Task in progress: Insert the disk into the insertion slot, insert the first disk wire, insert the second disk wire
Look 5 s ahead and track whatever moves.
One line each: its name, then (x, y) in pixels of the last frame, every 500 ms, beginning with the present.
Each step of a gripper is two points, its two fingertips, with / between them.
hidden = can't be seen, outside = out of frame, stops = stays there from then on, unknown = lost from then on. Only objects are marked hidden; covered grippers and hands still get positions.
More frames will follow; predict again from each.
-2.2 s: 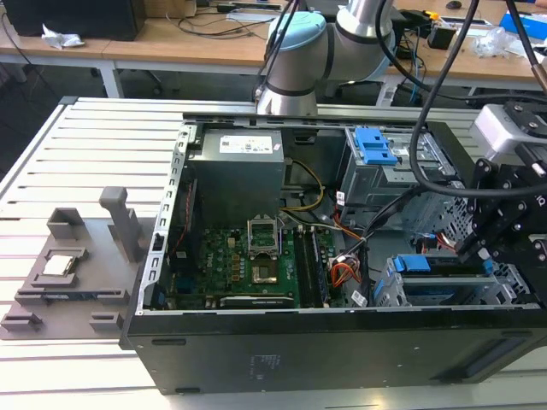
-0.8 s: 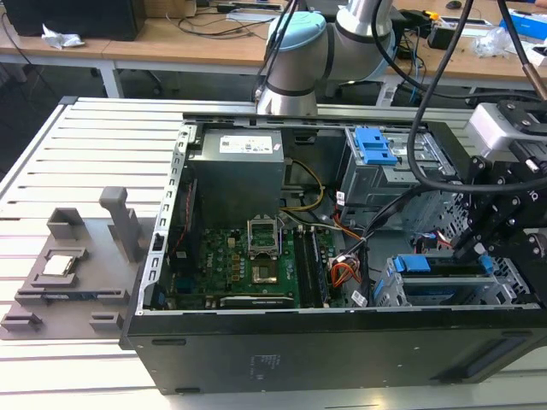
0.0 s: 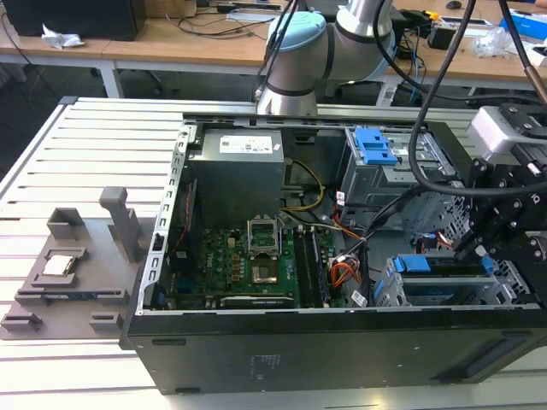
gripper: (467, 248)/(470, 254) (465, 251)/(468, 256) (462, 252)/(465, 258) (461, 250)/(467, 261) (466, 243)/(472, 255) (473, 238)/(476, 243) (476, 238)/(476, 239) (476, 238)/(476, 239) (476, 238)/(476, 238) (474, 236)/(478, 241) (468, 227)/(477, 242)

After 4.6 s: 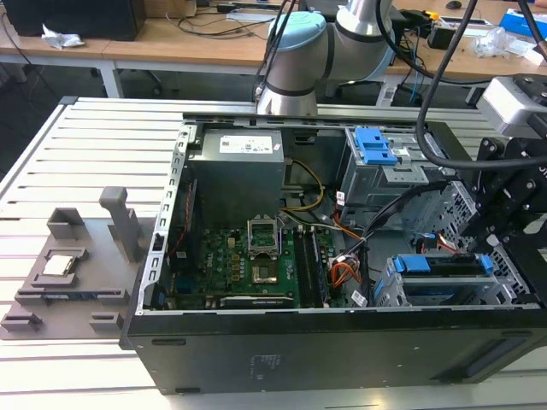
gripper: (473, 233)/(479, 244) (465, 224)/(473, 239) (455, 221)/(463, 236) (450, 222)/(458, 236) (444, 221)/(451, 235) (440, 220)/(447, 234) (434, 225)/(442, 238) (426, 230)/(434, 242) (427, 234)/(436, 246) (428, 235)/(436, 246) (431, 239)/(433, 242)

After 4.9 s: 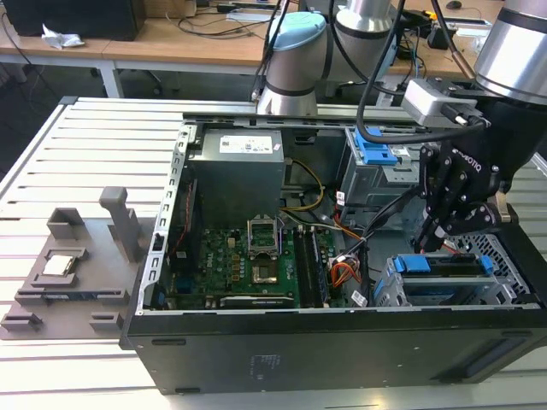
blue SATA data cable: (423, 242) (427, 244) (431, 247) (435, 249) (439, 252) (441, 254) (441, 254) (439, 254) stops
gripper: (431, 239)/(433, 242) (431, 239)/(433, 242) (439, 239)/(441, 242) (443, 239)/(446, 242) (447, 246)/(449, 249) (450, 254)/(453, 257) (450, 254)/(453, 257) (449, 253)/(452, 257) (447, 248)/(449, 252) stops

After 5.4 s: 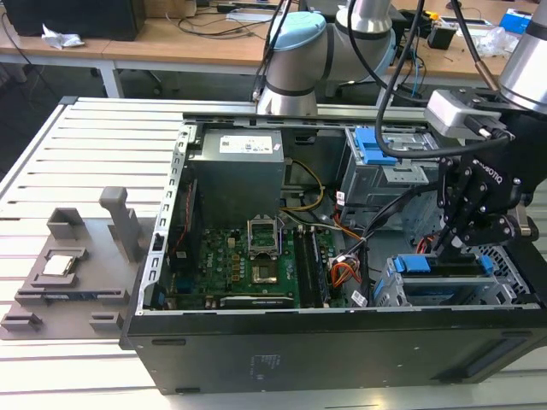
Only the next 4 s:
gripper: (447, 248)/(449, 251) (448, 250)/(450, 253) (448, 251)/(450, 254) (449, 253)/(451, 257) (448, 255)/(450, 258) (448, 255)/(450, 259) (446, 253)/(452, 261) (457, 237)/(463, 246) (462, 229)/(468, 236)

